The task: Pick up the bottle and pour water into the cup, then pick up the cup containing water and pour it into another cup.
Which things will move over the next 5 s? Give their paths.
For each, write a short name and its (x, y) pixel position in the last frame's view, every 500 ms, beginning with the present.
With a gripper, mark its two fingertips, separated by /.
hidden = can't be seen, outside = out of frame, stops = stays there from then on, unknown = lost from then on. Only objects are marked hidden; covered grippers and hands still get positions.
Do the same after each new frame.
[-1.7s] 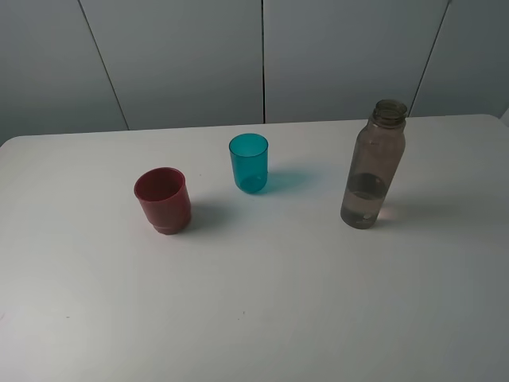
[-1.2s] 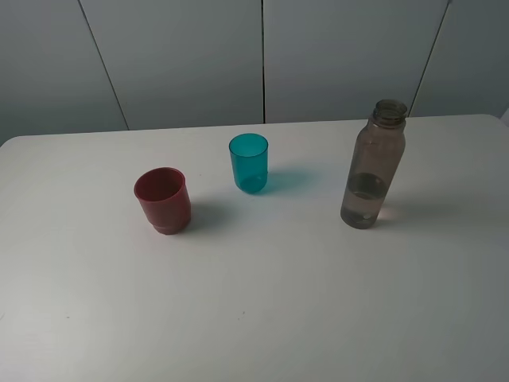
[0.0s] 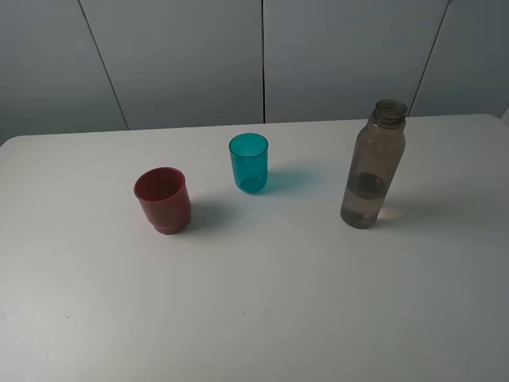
black robot gripper: outside outside (387, 197)/(391, 189) (373, 202)/(389, 193) (360, 208)/(386, 198) (347, 213)/(383, 203) (343, 207)/(385, 197) (338, 200)/(386, 190) (334, 195)/(385, 185) (330, 190)/(384, 180) (327, 183)/(381, 173)

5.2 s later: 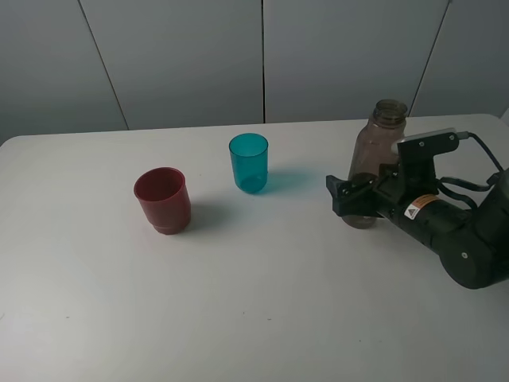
smoky translucent bottle: (373, 166) (369, 162) (353, 140) (337, 117) (321, 107) (305, 104) (297, 105) (301, 107) (303, 105) (306, 102) (309, 96)
black robot gripper: (326, 179)/(380, 169) (334, 176)/(374, 170) (321, 156)/(361, 150) (308, 137)/(348, 130) (300, 128)/(335, 116) (293, 126)/(322, 104) (291, 127)/(311, 95) (301, 130)/(310, 89) (310, 130)/(310, 84) (317, 126)/(308, 81) (321, 119)/(308, 74)

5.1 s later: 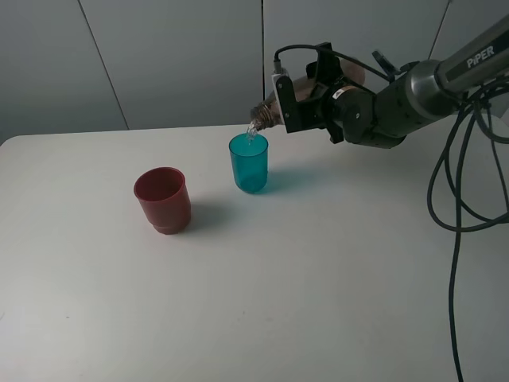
smoky translucent bottle: (309, 95) (310, 92) (308, 88) (302, 87) (296, 85) (293, 84) (293, 88) (305, 93) (326, 97) (347, 101) (356, 106)
black robot gripper: (321, 117)/(309, 73) (323, 114)/(308, 70) (322, 110)/(304, 67) (319, 106)/(296, 66) (315, 103)/(289, 66) (312, 103)/(286, 65) (309, 110)/(289, 67) (312, 113)/(305, 77) (320, 115)/(330, 92) (328, 117)/(356, 107) (330, 119)/(368, 114)

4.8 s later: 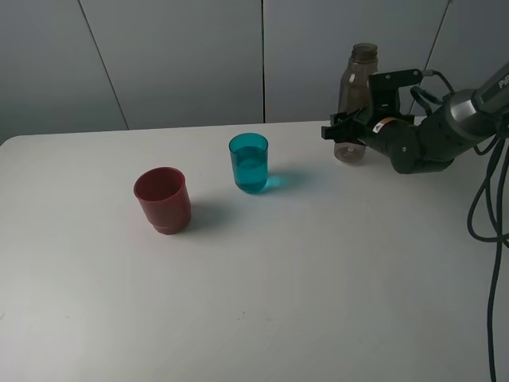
black robot gripper: (331, 118)/(367, 114) (328, 121)/(370, 115) (328, 132)/(375, 125) (351, 157)/(394, 149) (317, 191)/(359, 160) (278, 196)/(317, 161) (245, 192)/(283, 160) (239, 181)/(278, 153) (237, 178)/(276, 150) (236, 178)/(274, 151) (232, 177)/(271, 151)

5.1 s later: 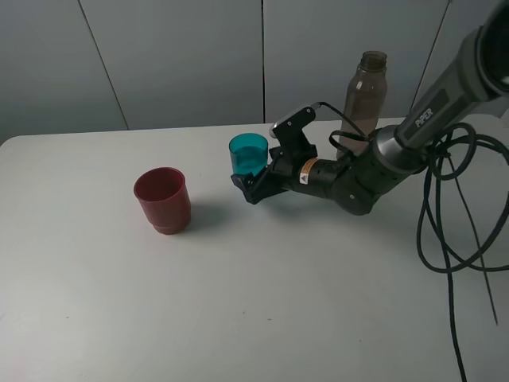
teal translucent cup: (249, 163) (249, 163) (249, 163) (249, 163) (249, 163) (249, 163) (249, 162) (244, 157) (219, 140) (194, 123) (172, 110)
black robot gripper: (231, 177)/(270, 150) (226, 173)/(265, 148) (221, 170)/(261, 146) (217, 168)/(257, 145) (218, 170)/(257, 147) (217, 167)/(256, 144) (219, 164)/(257, 144) (218, 159)/(251, 143) (193, 148)/(226, 127) (169, 136)/(201, 112) (149, 128)/(178, 99)

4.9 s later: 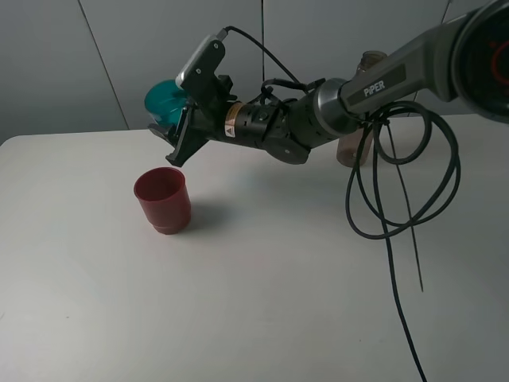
teal translucent cup: (173, 109) (166, 117) (166, 120) (166, 121) (165, 120) (164, 120) (162, 120) (155, 123) (154, 116) (182, 104) (227, 112)
black robot gripper: (149, 127)/(180, 99) (150, 138)/(169, 99) (157, 141)/(161, 97) (161, 141)/(155, 95) (165, 141)/(150, 94) (169, 140)/(145, 93) (171, 138)/(141, 94) (167, 140)/(130, 99) (158, 138)/(148, 94) (167, 120)/(189, 89) (204, 117)/(238, 102)

